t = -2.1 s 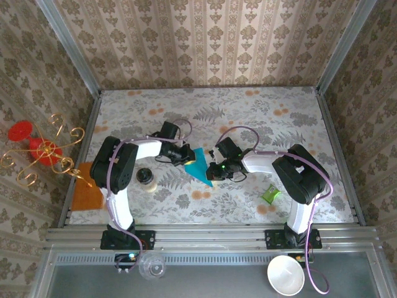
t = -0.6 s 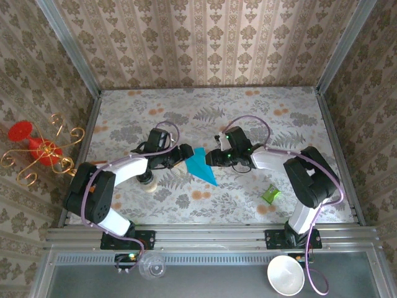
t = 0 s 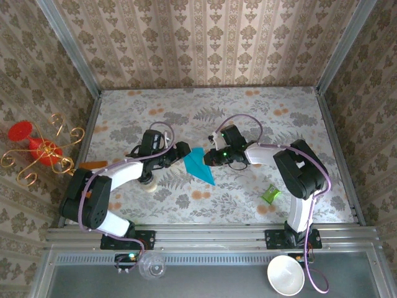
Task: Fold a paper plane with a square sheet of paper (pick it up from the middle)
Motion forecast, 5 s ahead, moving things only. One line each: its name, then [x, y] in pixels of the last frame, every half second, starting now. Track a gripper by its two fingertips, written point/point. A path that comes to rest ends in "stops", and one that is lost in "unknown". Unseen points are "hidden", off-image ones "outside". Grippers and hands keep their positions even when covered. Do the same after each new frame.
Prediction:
blue folded paper: [198, 165] [198, 143] [198, 132] [199, 131] [200, 130] [196, 132] [188, 137] [186, 143] [192, 147] [194, 150] [197, 153]
robot's left gripper: [179, 157]/[190, 150] [189, 146]/[196, 141] [199, 142]/[203, 140] [201, 139]/[203, 137] [202, 139]/[203, 138] [197, 140]/[198, 139] [189, 144]/[190, 145] [185, 153]/[186, 154] [189, 156]/[191, 159] [199, 161]/[206, 165] [193, 157]/[203, 159]
robot's right gripper: [204, 161]/[205, 161] [206, 138]/[206, 139] [205, 129]/[205, 129] [207, 128]/[207, 128] [207, 129]/[208, 130] [224, 129]/[229, 133] [243, 138]/[251, 142] [256, 144]/[265, 149] [257, 146]/[265, 151] [256, 148]/[265, 153] [249, 148]/[259, 154]

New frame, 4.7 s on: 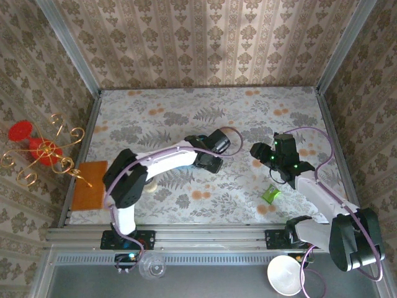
blue folded paper: [195, 153] [198, 154] [199, 154] [200, 154] [201, 154] [201, 154] [203, 154] [207, 153] [210, 152] [214, 151] [217, 152]
robot's left gripper: [207, 162]/[215, 166] [184, 156]/[194, 156] [185, 157]/[194, 156] [187, 158]/[194, 157] [187, 160]/[191, 159] [188, 163]/[191, 161] [189, 163]/[192, 161] [189, 163]/[192, 161] [189, 160]/[196, 157] [198, 161]/[210, 166] [207, 160]/[216, 169]
robot's right gripper: [255, 148]/[264, 154] [243, 151]/[253, 157] [234, 152]/[244, 158] [221, 156]/[230, 161] [210, 162]/[217, 167] [205, 161]/[210, 166] [205, 160]/[209, 164] [205, 159]/[207, 162] [211, 155]/[212, 155] [220, 155]/[221, 156] [222, 157]/[222, 157]

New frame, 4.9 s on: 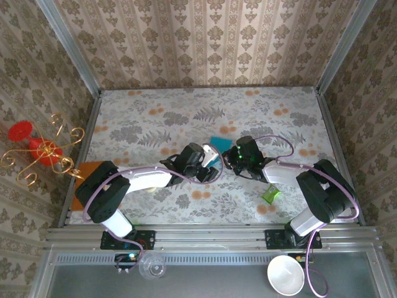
blue folded paper: [216, 152] [217, 153] [218, 155] [219, 156] [218, 156] [218, 157] [218, 158] [218, 159] [218, 159] stops
robot's left gripper: [206, 161]/[216, 170] [210, 159]/[217, 169] [211, 162]/[215, 168] [213, 167]/[214, 168] [210, 166]/[210, 166] [211, 165]/[212, 165] [214, 165]/[214, 165] [216, 166]/[216, 166] [215, 167]/[215, 167] stops
robot's right gripper: [221, 157]/[222, 157] [223, 158]/[223, 158] [223, 158]/[223, 159] [227, 150]/[233, 160] [237, 150]/[245, 160] [236, 153]/[246, 162] [227, 158]/[238, 164] [222, 160]/[233, 165] [220, 158]/[231, 162] stops

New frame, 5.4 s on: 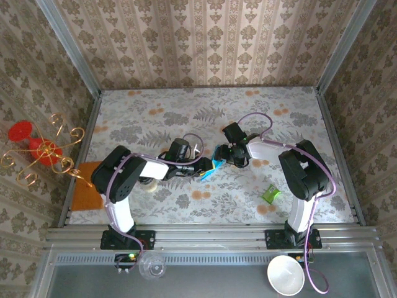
robot's left gripper: [211, 170]/[214, 167] [203, 170]/[209, 168] [203, 175]/[208, 175] [202, 177]/[206, 177] [201, 175]/[207, 175] [203, 172]/[208, 171] [202, 174]/[206, 174] stops
robot's right gripper: [220, 158]/[232, 161] [220, 158]/[232, 161] [220, 158]/[232, 161] [220, 158]/[232, 161] [220, 158]/[232, 161] [220, 158]/[232, 162] [220, 158]/[232, 162] [222, 159]/[234, 162] [217, 160]/[224, 162] [208, 157]/[211, 157] [212, 157]/[214, 158]

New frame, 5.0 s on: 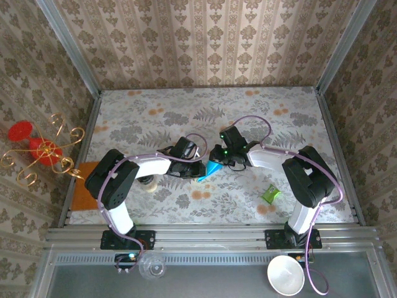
robot's left gripper: [202, 174]/[205, 174] [202, 174]/[205, 174] [202, 174]/[205, 174] [201, 172]/[205, 172] [208, 169]/[211, 169] [210, 172]/[211, 172] [210, 172]/[211, 172] [209, 171]/[210, 171] stops
robot's right gripper: [212, 157]/[214, 158] [216, 159]/[218, 160] [218, 162]/[221, 163] [219, 163]/[222, 164] [218, 163]/[221, 164] [217, 163]/[219, 163] [217, 161]/[220, 162] [215, 158]/[218, 159] [215, 160]/[218, 161] [216, 158]/[218, 159] [221, 157]/[229, 160]

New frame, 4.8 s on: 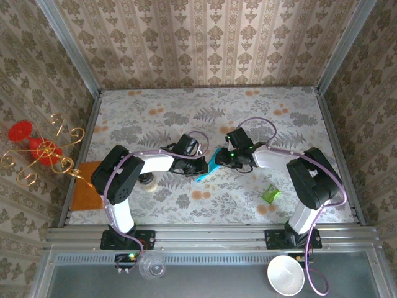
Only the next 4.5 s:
robot's right gripper: [218, 160]/[222, 162] [222, 158]/[232, 160] [220, 158]/[231, 158] [219, 158]/[231, 158] [219, 158]/[231, 158] [218, 157]/[225, 158] [212, 161]/[214, 161] stops

